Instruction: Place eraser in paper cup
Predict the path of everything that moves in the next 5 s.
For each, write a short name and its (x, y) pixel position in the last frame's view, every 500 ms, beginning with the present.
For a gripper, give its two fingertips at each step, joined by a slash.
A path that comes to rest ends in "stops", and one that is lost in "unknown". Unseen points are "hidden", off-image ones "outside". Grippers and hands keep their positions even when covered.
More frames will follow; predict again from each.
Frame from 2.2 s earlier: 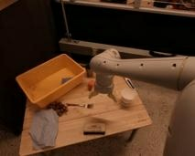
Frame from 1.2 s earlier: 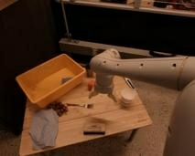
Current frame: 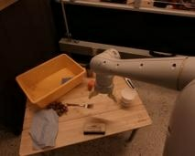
robot's right gripper: (92, 97)/(114, 100) (85, 97)/(108, 95) (73, 104)/(92, 93) (72, 107)/(90, 94) (70, 123)/(84, 104) (70, 127)/(83, 106) (74, 135)/(82, 113) (79, 137)/(84, 116) (82, 141)/(85, 119) (83, 142)/(85, 120) (85, 140)/(86, 120)

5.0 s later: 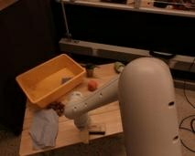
whiteboard eraser: (94, 129) (95, 128) (95, 127) (95, 123) (98, 106) (99, 96) (102, 93) (108, 87) (116, 86) (120, 89) (126, 87)
robot's right gripper: (85, 140)/(86, 120) (86, 134)/(87, 125) (86, 130)/(87, 128) (85, 120)/(85, 119) (85, 100)/(86, 99) (90, 89)/(91, 88) (91, 89)/(91, 88) (100, 77)/(100, 76) (110, 76)/(111, 76) (116, 80)/(117, 79) (124, 77)/(125, 76)

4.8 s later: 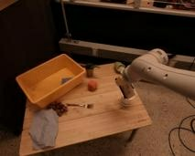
whiteboard eraser: (125, 87) (129, 86) (130, 85) (128, 86) (127, 86) (126, 87) (125, 88) (126, 88) (126, 89) stops
robot's right gripper: (122, 78)/(123, 77) (128, 76)/(129, 76) (128, 77)/(129, 76) (128, 78)/(129, 77) (125, 78)/(126, 77) (122, 78)/(123, 77) (121, 79)/(122, 79) (122, 80)/(123, 79) (122, 81)/(123, 80) (122, 81)/(122, 81) (120, 85)/(123, 81)

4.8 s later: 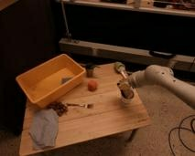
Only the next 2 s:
whiteboard eraser: (126, 90) (127, 90) (124, 91) (120, 92) (120, 92)
white paper cup: (128, 97) (128, 98) (125, 96) (120, 95) (120, 95)
robot's right gripper: (121, 83)/(122, 81) (119, 88)/(126, 79) (119, 91)/(128, 77) stops

